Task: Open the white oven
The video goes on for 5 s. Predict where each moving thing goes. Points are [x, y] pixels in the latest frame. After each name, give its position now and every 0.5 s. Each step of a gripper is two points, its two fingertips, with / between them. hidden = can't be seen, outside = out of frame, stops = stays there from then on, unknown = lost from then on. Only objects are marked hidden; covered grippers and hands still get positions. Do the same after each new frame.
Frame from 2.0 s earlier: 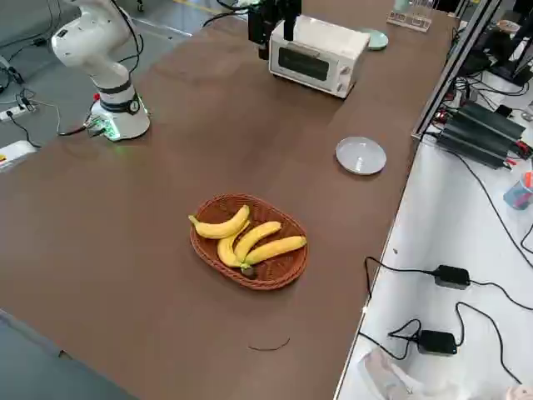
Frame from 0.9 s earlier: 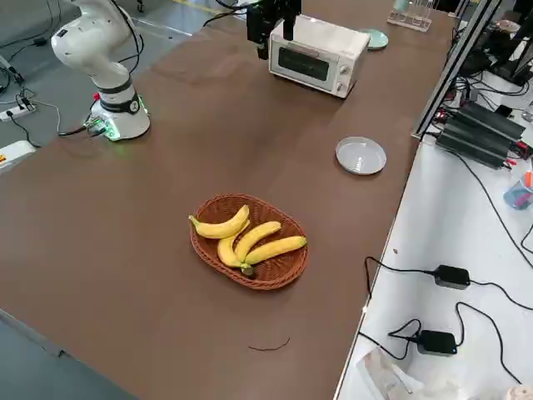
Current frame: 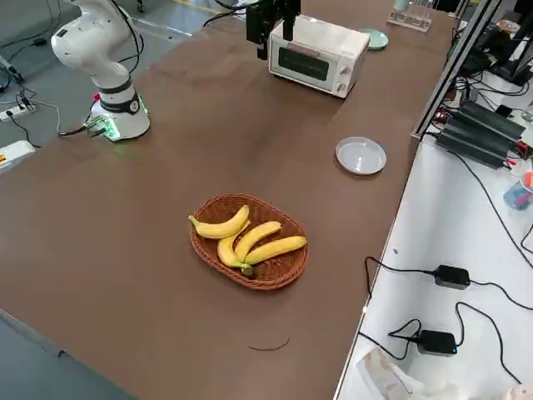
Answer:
left black gripper: [260, 58]/[265, 59] [257, 61]/[262, 62] [266, 57]/[271, 58] [274, 53]/[279, 54] [282, 50]/[287, 51] [289, 50]/[294, 51] [296, 49]/[301, 51] stops
right black gripper: [286, 40]/[290, 41] [283, 42]/[288, 42] [299, 35]/[303, 36] [315, 29]/[318, 30] [327, 24]/[331, 25] stops

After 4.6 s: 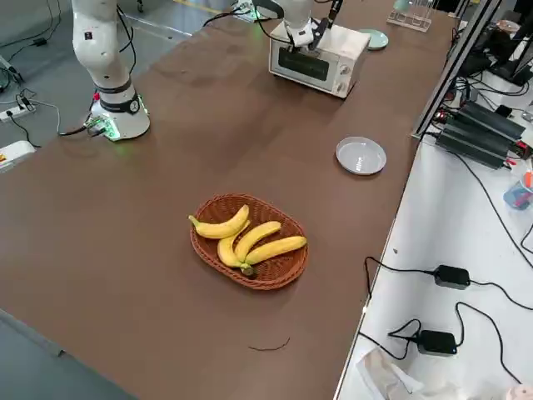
white toaster oven door: [303, 63] [303, 63] [303, 63] [303, 63] [301, 67] [298, 73] [295, 84] [292, 91] stops
left black gripper: [299, 50]/[304, 52] [299, 50]/[304, 52] [299, 50]/[304, 52] [299, 51]/[304, 53] [296, 58]/[301, 60] [292, 69]/[297, 71] [288, 86]/[293, 87] [285, 102]/[290, 103] [285, 116]/[290, 118] [275, 94]/[280, 95] [265, 71]/[270, 73]
right black gripper: [327, 28]/[331, 28] [327, 28]/[331, 28] [327, 28]/[331, 28] [327, 28]/[331, 28] [327, 28]/[331, 28] [327, 28]/[331, 28] [327, 28]/[331, 28] [328, 27]/[332, 28] [331, 26]/[334, 27] [312, 28]/[316, 29] [293, 30]/[297, 31]

